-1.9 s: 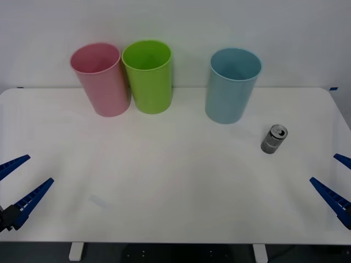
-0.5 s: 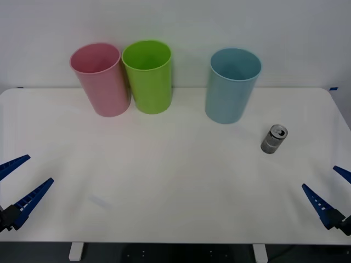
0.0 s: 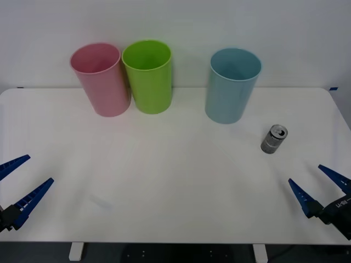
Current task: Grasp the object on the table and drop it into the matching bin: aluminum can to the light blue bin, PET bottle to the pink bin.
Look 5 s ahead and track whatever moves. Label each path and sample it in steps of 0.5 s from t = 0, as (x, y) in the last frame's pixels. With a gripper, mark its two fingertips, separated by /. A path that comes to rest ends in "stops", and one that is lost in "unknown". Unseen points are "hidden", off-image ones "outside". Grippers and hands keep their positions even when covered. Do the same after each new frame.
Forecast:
black and silver aluminum can: (274, 139) (274, 139) (274, 139) (274, 139) (274, 139) (273, 139) (271, 138) (270, 137) (270, 127) (272, 111) (273, 95)
robot's right gripper: (293, 181)/(320, 168) (282, 168)/(310, 159) (273, 158)/(300, 151) (266, 149)/(293, 143) (259, 143)/(286, 137) (253, 138)/(280, 133) (258, 137)/(273, 134) (263, 134)/(265, 134) (264, 127)/(267, 127) (263, 112)/(265, 111) (264, 89)/(266, 89)

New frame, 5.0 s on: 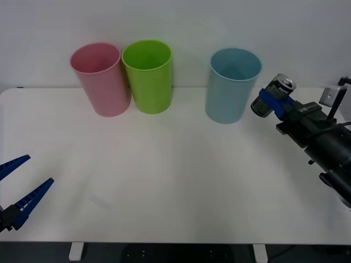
black and silver aluminum can: (273, 95) (278, 67) (276, 45) (261, 36) (246, 34) (242, 39) hidden hidden hidden hidden hidden
robot's right gripper: (264, 89)/(266, 89) (267, 59)/(269, 58) (267, 38)/(269, 37) (253, 31)/(255, 30) (237, 29)/(240, 28) (232, 30)/(243, 27) (225, 33)/(251, 24) (232, 41)/(258, 32) (247, 69)/(274, 55) (263, 106)/(288, 84) (277, 140)/(298, 114)

